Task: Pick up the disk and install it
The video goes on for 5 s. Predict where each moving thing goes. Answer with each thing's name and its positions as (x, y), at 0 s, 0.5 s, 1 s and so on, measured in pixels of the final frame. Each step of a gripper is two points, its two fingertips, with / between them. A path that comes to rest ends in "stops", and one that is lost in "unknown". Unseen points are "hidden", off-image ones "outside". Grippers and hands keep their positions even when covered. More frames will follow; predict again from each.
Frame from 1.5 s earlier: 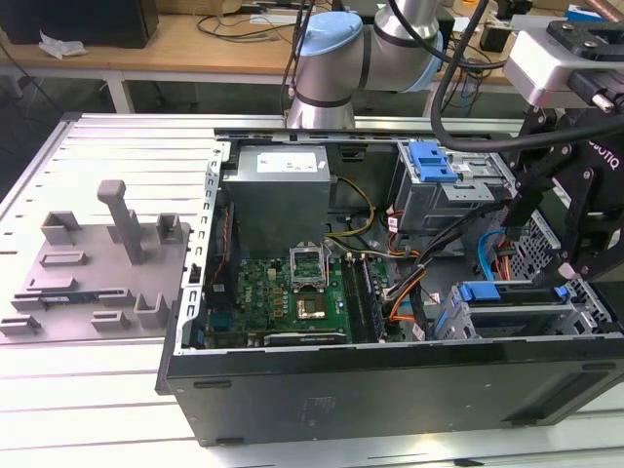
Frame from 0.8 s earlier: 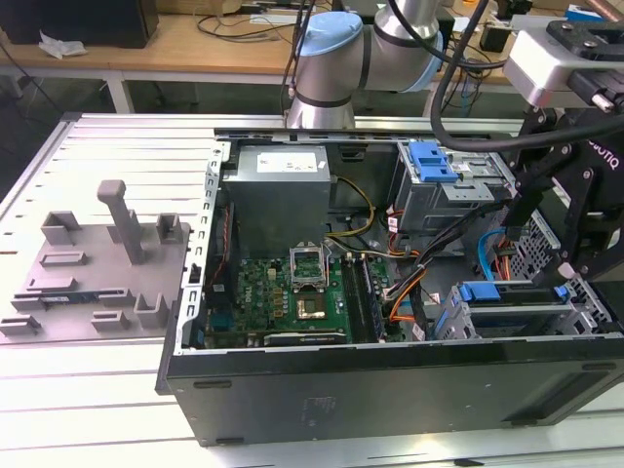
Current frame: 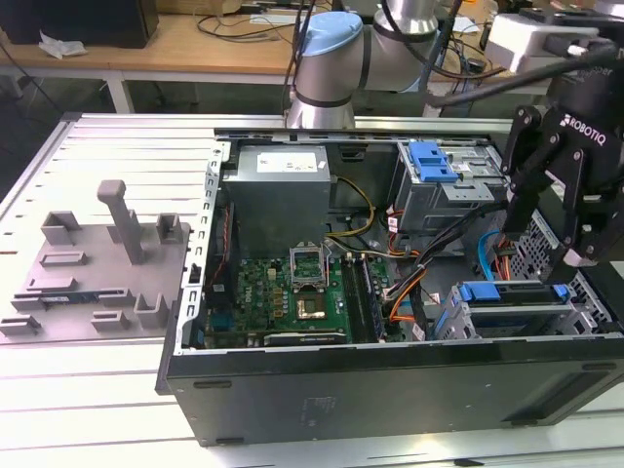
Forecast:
gripper: (514, 229)/(553, 275) (517, 232)/(561, 275) (522, 233)/(562, 276) (515, 234)/(550, 276) (504, 223)/(538, 256) (501, 213)/(535, 238) (518, 205)/(554, 228) (530, 194)/(566, 214) (533, 187)/(555, 198) (529, 191)/(550, 203) (527, 196)/(547, 208)

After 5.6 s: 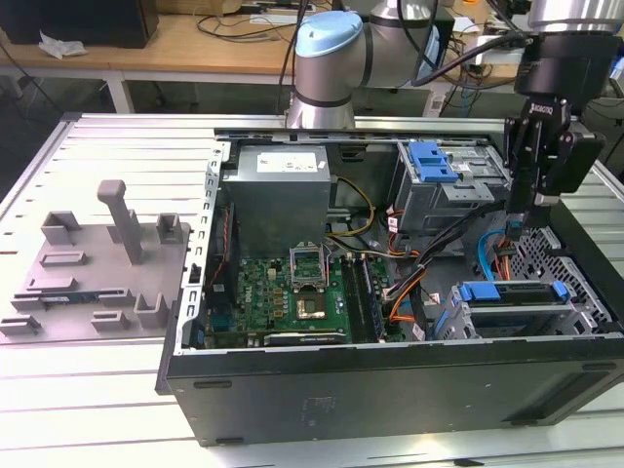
gripper: (521, 208)/(538, 221) (519, 213)/(535, 226) (517, 215)/(533, 228) (516, 217)/(531, 229) (515, 218)/(530, 231) (517, 224)/(527, 231) (519, 222)/(529, 228) (518, 224)/(528, 230) (520, 227)/(524, 229) (521, 229)/(524, 231) (527, 235)/(530, 238)

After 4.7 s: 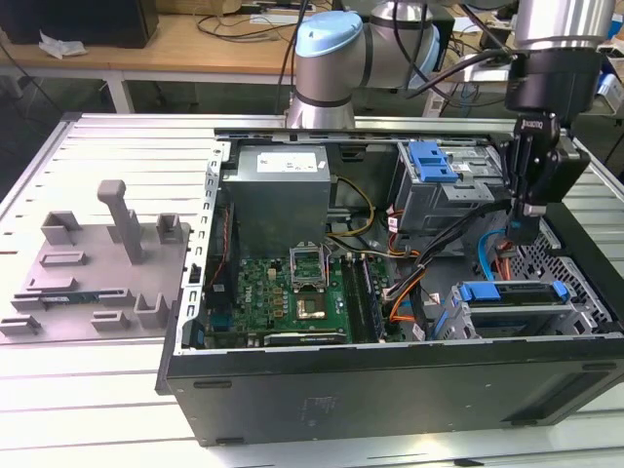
black power connector with orange wires: (515, 242) (518, 243) (520, 244) (522, 246) (526, 253) (528, 256) (527, 255) (523, 248) stops
gripper: (524, 233)/(527, 235) (527, 235)/(530, 238) (527, 234)/(530, 237) (529, 239)/(531, 242) (533, 249)/(536, 253) (536, 253)/(539, 257) (538, 252)/(541, 257) (530, 244)/(533, 248) stops

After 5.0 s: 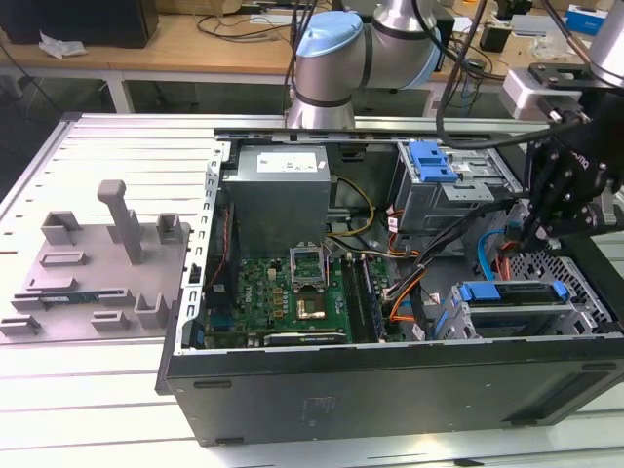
black power connector with orange wires: (524, 247) (529, 250) (532, 253) (532, 254) (533, 257) (534, 259) (534, 261) (535, 263) (536, 266) stops
gripper: (530, 240)/(532, 245) (537, 244)/(540, 249) (541, 249)/(544, 254) (541, 250)/(544, 256) (541, 253)/(544, 258) (542, 257)/(545, 262) (542, 258)/(545, 263) (544, 258)/(547, 264) (546, 263)/(549, 269) stops

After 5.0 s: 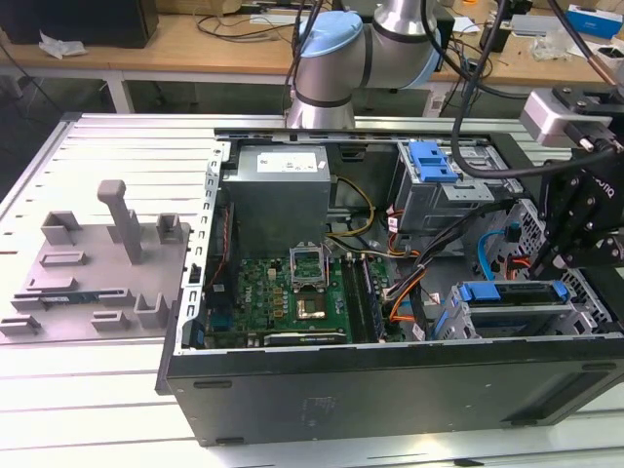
gripper: (545, 268)/(548, 273) (544, 269)/(547, 274) (544, 269)/(547, 275) (544, 270)/(547, 275) (544, 270)/(547, 275) (543, 271)/(546, 276) (542, 273)/(546, 278) (542, 274)/(545, 279) (540, 276)/(543, 281) stops

